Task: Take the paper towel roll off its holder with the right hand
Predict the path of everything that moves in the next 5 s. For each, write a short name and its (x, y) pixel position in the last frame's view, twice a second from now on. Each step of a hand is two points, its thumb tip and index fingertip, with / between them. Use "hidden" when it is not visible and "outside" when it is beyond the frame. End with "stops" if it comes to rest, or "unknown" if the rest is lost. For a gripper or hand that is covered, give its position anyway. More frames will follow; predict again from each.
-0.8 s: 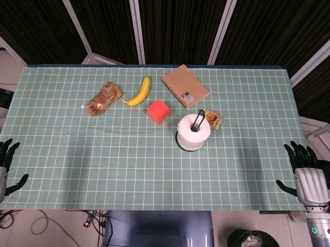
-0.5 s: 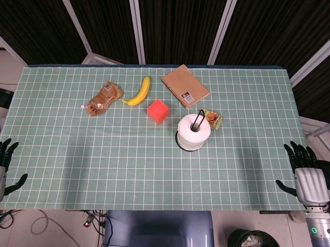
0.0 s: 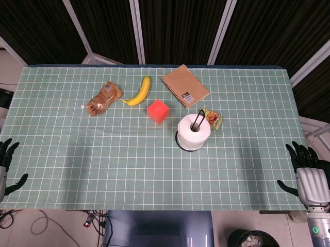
white paper towel roll: (193, 132) (193, 132) (193, 132) (193, 132) (193, 132) (192, 132) (190, 130) (191, 126) (193, 118) (213, 88) (246, 57)
black wire towel holder: (191, 132) (191, 132) (191, 132) (191, 132) (191, 132) (191, 132) (190, 130) (189, 127) (187, 125) (192, 114) (192, 114)
yellow-green snack packet: (211, 119) (211, 119) (211, 119) (211, 118) (211, 117) (208, 116) (206, 116) (204, 115) (203, 106) (224, 70) (258, 40)
left robot hand: (27, 174)/(19, 143) (24, 175)/(14, 144) (23, 175)/(13, 143) (23, 174)/(13, 143) (23, 174)/(12, 143) (22, 174)/(11, 143) (20, 174)/(9, 143) (18, 174)/(7, 143) stops
right robot hand: (277, 181)/(286, 145) (270, 183)/(283, 146) (237, 166)/(248, 132) (211, 153)/(222, 123) (200, 150)/(211, 121) (192, 148)/(205, 119) (187, 143)/(202, 117) (187, 137)/(204, 114) (189, 131)/(207, 106) (208, 105)/(231, 73) (237, 76)/(271, 41)

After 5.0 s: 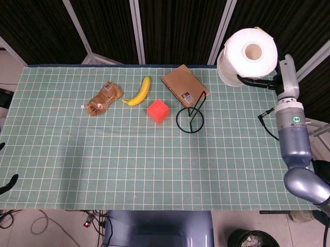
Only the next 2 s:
white paper towel roll: (246, 57) (258, 95) (236, 138) (210, 152) (214, 149)
yellow-green snack packet: (258, 40) (268, 79) (245, 124) (220, 135) (221, 129)
right robot hand: (237, 76)/(271, 41) (251, 109)/(277, 79) (234, 152)/(249, 123) (209, 166)/(220, 137) (217, 164)/(225, 129)

